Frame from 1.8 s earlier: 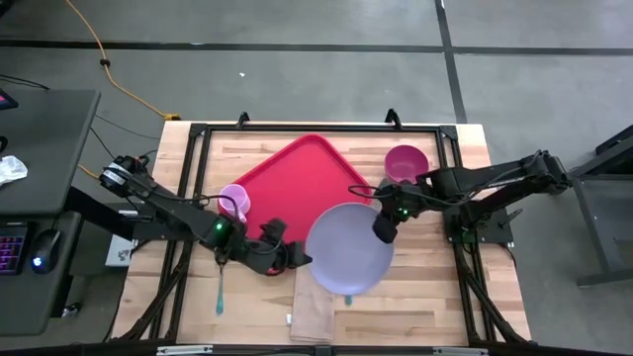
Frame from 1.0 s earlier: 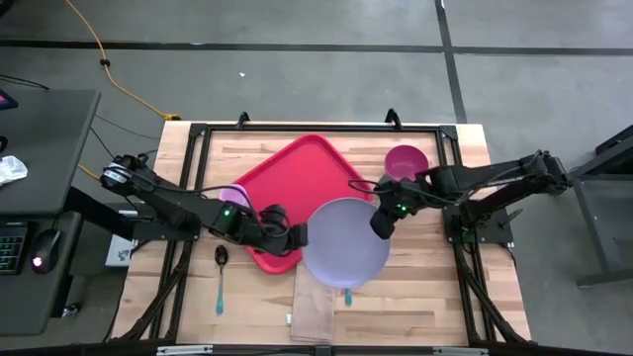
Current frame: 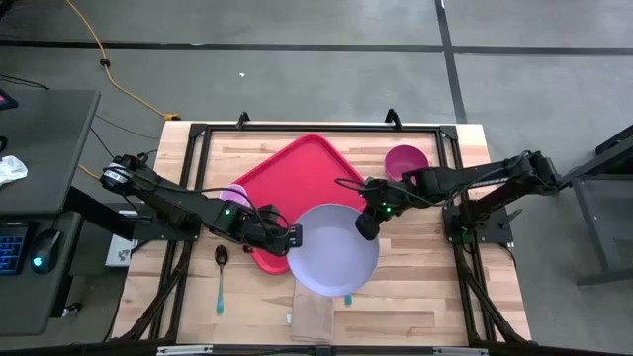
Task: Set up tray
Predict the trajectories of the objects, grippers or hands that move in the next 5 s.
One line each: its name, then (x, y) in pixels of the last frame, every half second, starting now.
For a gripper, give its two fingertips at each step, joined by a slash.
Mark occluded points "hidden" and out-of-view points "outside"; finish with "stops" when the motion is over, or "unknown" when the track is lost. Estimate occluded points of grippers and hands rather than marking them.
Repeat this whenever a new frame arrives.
lavender plate: (332, 249) (331, 246) (331, 242) (329, 236) (330, 219) (328, 201) (312, 199) (300, 197) (299, 196) (300, 200) (298, 202)
robot's left gripper: (291, 242)/(292, 242) (290, 242)/(290, 242) (289, 242)/(289, 242) (285, 240)/(285, 240) (289, 231)/(290, 231) (294, 203)/(294, 203) (276, 196)/(276, 196) (262, 186)/(263, 186) (265, 186)/(265, 186) (264, 191)/(265, 191) (263, 193)/(263, 193)
robot's right gripper: (359, 221)/(359, 221) (354, 219)/(355, 217) (359, 218)/(362, 212) (363, 213)/(366, 207) (374, 201)/(376, 195) (392, 195)/(394, 188) (402, 191)/(404, 184) stops

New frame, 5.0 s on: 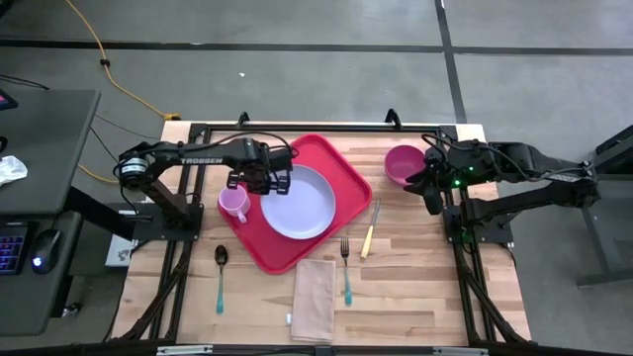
robot's left gripper: (263, 193)/(263, 193) (263, 192)/(263, 193) (262, 192)/(263, 192) (262, 191)/(263, 192) (262, 192)/(263, 192) (262, 193)/(263, 193) (262, 193)/(263, 193) (262, 194)/(263, 194) (259, 193)/(264, 194) (260, 194)/(266, 195) (268, 181)/(275, 183)

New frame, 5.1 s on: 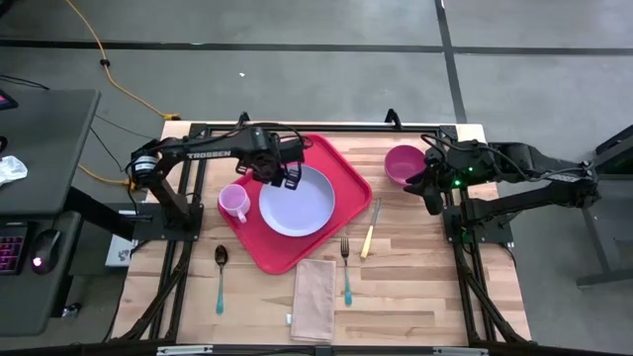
robot's left gripper: (269, 181)/(275, 183) (274, 186)/(280, 189) (275, 195)/(282, 198) (269, 212)/(274, 217) (263, 232)/(268, 238) (270, 246)/(275, 251) (273, 231)/(276, 236) (253, 218)/(254, 223) (240, 205)/(240, 210) (234, 204)/(234, 209) (229, 202)/(228, 208)
robot's right gripper: (402, 190)/(405, 184) (406, 187)/(408, 180) (413, 173)/(417, 166) (408, 179)/(412, 172) (406, 183)/(410, 176) (406, 182)/(410, 176) (405, 183)/(410, 177) (399, 188)/(403, 182) (395, 186)/(399, 180) (390, 190)/(394, 185) (390, 184)/(396, 175)

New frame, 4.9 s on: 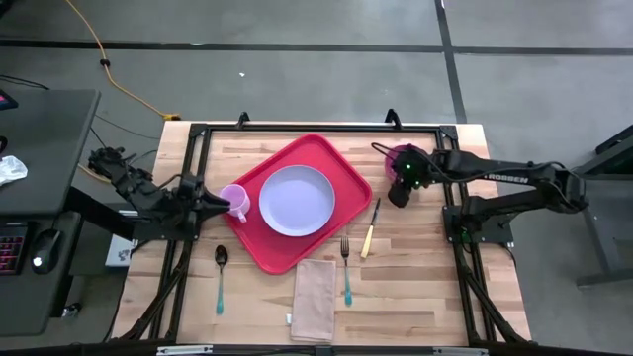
magenta bowl: (407, 165) (407, 165) (407, 165) (408, 166) (414, 168) (414, 168) (409, 160) (389, 149) (350, 155) (326, 163) (316, 173)
robot's left gripper: (230, 203)/(230, 209) (232, 212)/(231, 217) (236, 221)/(234, 226) (239, 228)/(236, 234) stops
robot's right gripper: (390, 185)/(395, 178) (395, 184)/(401, 176) (394, 189)/(400, 182) (397, 188)/(401, 182) (400, 184)/(400, 184) (400, 184)/(400, 184) (393, 173)/(393, 173) (374, 165)/(374, 165) (336, 176)/(336, 176) (316, 184)/(316, 184) (310, 192)/(310, 192)

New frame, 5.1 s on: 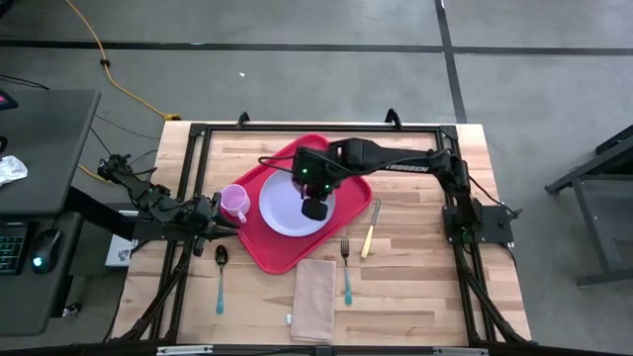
magenta bowl: (315, 175) (308, 179) (304, 184) (302, 190) (300, 192) (298, 194) stops
robot's right gripper: (307, 195)/(307, 195) (302, 200)/(302, 200) (297, 206)/(297, 206) (296, 209)/(296, 209) (293, 212)/(293, 212) (295, 213)/(295, 213) stops

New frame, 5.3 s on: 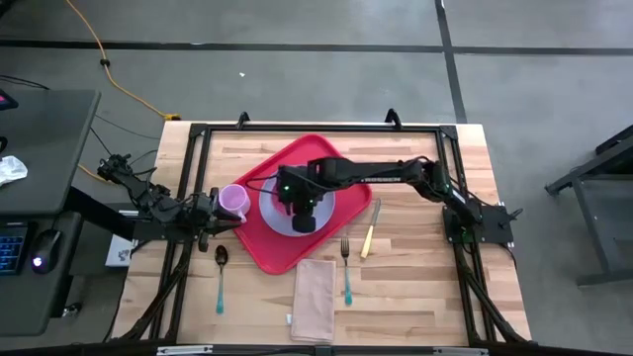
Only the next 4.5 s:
robot's left gripper: (240, 218)/(239, 225) (240, 219)/(239, 225) (237, 233)/(235, 239) (234, 242)/(231, 247) (231, 246)/(228, 251) (229, 250)/(225, 254) (220, 260)/(215, 263) (214, 267)/(208, 270) stops
robot's right gripper: (294, 210)/(294, 206) (300, 206)/(301, 201) (317, 222)/(318, 219) (323, 241)/(324, 237) (325, 259)/(326, 252) (328, 279)/(328, 265) (331, 289)/(332, 277) (321, 270)/(323, 260) (323, 271)/(324, 261) (325, 272)/(327, 264)

